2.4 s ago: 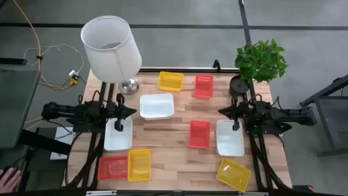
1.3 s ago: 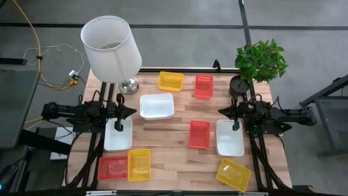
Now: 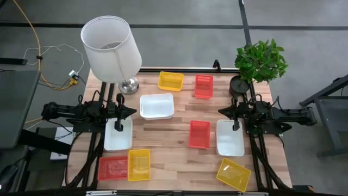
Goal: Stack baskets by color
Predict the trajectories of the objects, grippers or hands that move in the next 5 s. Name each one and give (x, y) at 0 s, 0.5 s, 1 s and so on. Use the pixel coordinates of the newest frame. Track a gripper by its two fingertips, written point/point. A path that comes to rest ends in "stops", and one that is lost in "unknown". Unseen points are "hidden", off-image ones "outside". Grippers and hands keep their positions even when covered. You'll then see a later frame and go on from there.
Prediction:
robot's left gripper: (137, 111)/(137, 111) (137, 111)/(137, 111) (137, 111)/(137, 111) (137, 111)/(137, 111) (137, 111)/(137, 111) (136, 109)/(136, 109) (133, 104)/(132, 104) (154, 103)/(154, 107) (154, 110)/(154, 117) (146, 134)/(145, 141) (143, 145)/(142, 152)

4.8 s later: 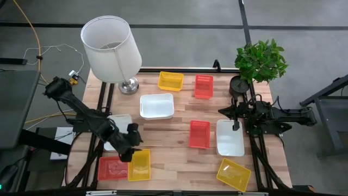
yellow basket: (139, 164) (139, 164) (140, 163) (154, 154) (177, 105) (176, 77) (172, 74) (173, 77) (175, 79) (177, 81) (177, 83)
robot's left gripper: (143, 142)/(142, 150) (142, 147)/(141, 155) (144, 149)/(144, 149) (153, 139)/(153, 139) (168, 91)/(168, 91) (165, 74)/(165, 74) (161, 71)/(161, 71) (162, 75)/(162, 75) (164, 76)/(165, 76) (167, 74)/(171, 76) (176, 78)/(180, 81)

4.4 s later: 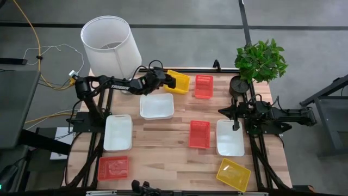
robot's left gripper: (166, 74)/(170, 75) (171, 76)/(176, 79) (187, 104)/(188, 109) (157, 128)/(157, 128) (151, 133)/(151, 134) stops
robot's right gripper: (218, 111)/(218, 111) (218, 111)/(218, 111) (218, 111)/(218, 111) (218, 111)/(218, 111) (218, 109)/(218, 109) (232, 113)/(232, 113) (211, 127)/(211, 127) (202, 138)/(202, 135) (218, 166)/(221, 161) (219, 166)/(224, 164) (218, 165)/(224, 164)

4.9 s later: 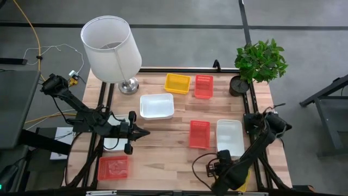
yellow basket: (234, 174) (235, 173) (235, 173) (237, 168) (233, 174) (217, 183) (195, 179) (180, 143) (181, 107) (181, 79) (181, 81)
robot's right gripper: (219, 166)/(225, 165) (219, 165)/(224, 164) (221, 163)/(224, 163) (222, 164)/(222, 164) (219, 173)/(219, 173) (201, 184)/(201, 184) (186, 183)/(186, 183) (178, 149)/(178, 149) (177, 82)/(177, 82) (174, 81)/(174, 81) (172, 84)/(172, 84)

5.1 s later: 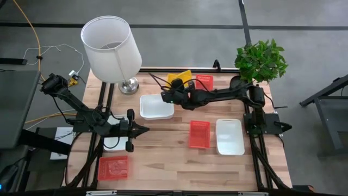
yellow basket: (178, 83) (181, 84) (183, 84) (185, 85) stops
yellow basket: (178, 84) (181, 85) (183, 85) (185, 86) stops
robot's right gripper: (173, 84)/(173, 84) (175, 86)/(175, 86) (176, 85)/(176, 85) (175, 82)/(181, 80) (183, 81)/(189, 78) (184, 76)/(184, 76) (179, 76)/(179, 76) (180, 87)/(180, 87) (201, 85)/(201, 85) (198, 85)/(198, 85) (201, 84)/(201, 84)

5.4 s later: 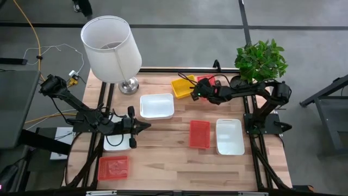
red basket: (113, 168) (113, 168) (113, 168) (113, 168) (113, 168) (113, 168) (113, 168) (113, 168) (113, 168) (117, 166) (151, 155)
robot's left gripper: (151, 125)/(151, 125) (151, 125)/(151, 125) (151, 128)/(151, 128) (150, 127)/(150, 127) (151, 127)/(151, 127) (154, 143)/(151, 153) (144, 163)/(138, 170) (133, 167)/(124, 171) (134, 163)/(126, 165) (131, 161)/(130, 161) (157, 145)/(157, 145)
robot's right gripper: (201, 86)/(201, 86) (199, 90)/(199, 90) (197, 91)/(197, 91) (204, 109)/(204, 109) (204, 115)/(204, 115) stops

